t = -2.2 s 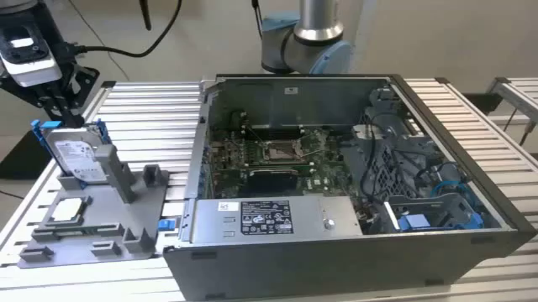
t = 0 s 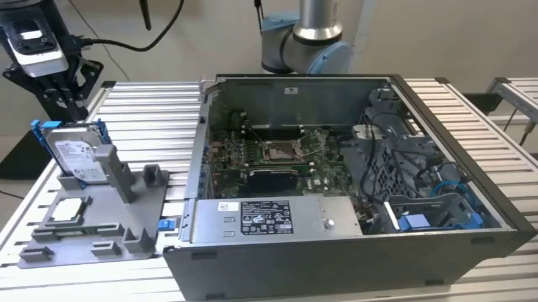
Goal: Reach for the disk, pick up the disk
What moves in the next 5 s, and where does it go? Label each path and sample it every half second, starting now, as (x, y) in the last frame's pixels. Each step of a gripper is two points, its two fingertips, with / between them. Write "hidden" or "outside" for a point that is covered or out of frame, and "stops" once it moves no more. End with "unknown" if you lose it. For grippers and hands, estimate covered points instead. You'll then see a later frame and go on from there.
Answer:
gripper: (81, 118)/(81, 118) (83, 112)/(83, 112) (81, 107)/(81, 107) (69, 107)/(69, 107) (58, 109)/(58, 109) (50, 111)/(50, 111) (43, 113)/(43, 113) stops

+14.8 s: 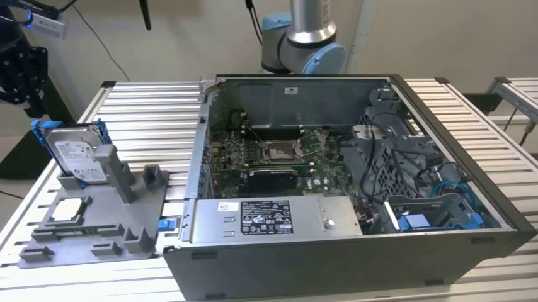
gripper: (39, 116)/(39, 116) (39, 115)/(39, 115) (42, 114)/(42, 114) (46, 116)/(46, 116) (46, 119)/(46, 119) (43, 121)/(43, 121) (39, 122)/(39, 122) (36, 124)/(36, 124) (38, 126)/(38, 126) (44, 127)/(44, 127) (50, 129)/(50, 129)

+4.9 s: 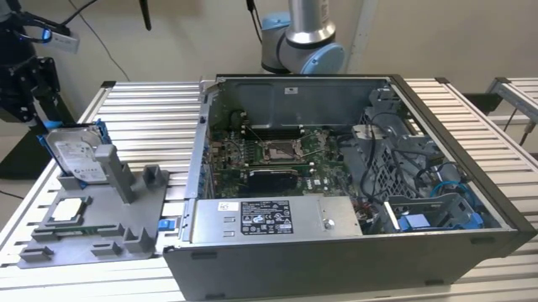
gripper: (49, 128)/(49, 128) (52, 129)/(52, 129) (55, 128)/(55, 128) (66, 112)/(42, 142) (67, 114)/(45, 145) (68, 118)/(48, 148) (70, 121)/(51, 151) (72, 124)/(53, 155) (74, 128)/(56, 158) (75, 131)/(58, 161) (76, 132)/(59, 162)

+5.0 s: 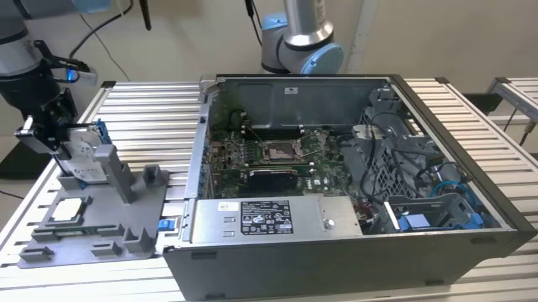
hard disk in blue caddy: (78, 153) (78, 153) (78, 153) (79, 152) (79, 152) (79, 151) (80, 150) (80, 149) (79, 148) (76, 144) (73, 138)
gripper: (76, 132)/(59, 162) (77, 134)/(60, 164) (72, 153)/(72, 153) (72, 153)/(72, 153) (72, 153)/(72, 153) (71, 151)/(71, 151) (70, 149)/(70, 149) (70, 149)/(70, 149) (70, 148)/(70, 148) (66, 144)/(66, 144) (60, 137)/(60, 137)

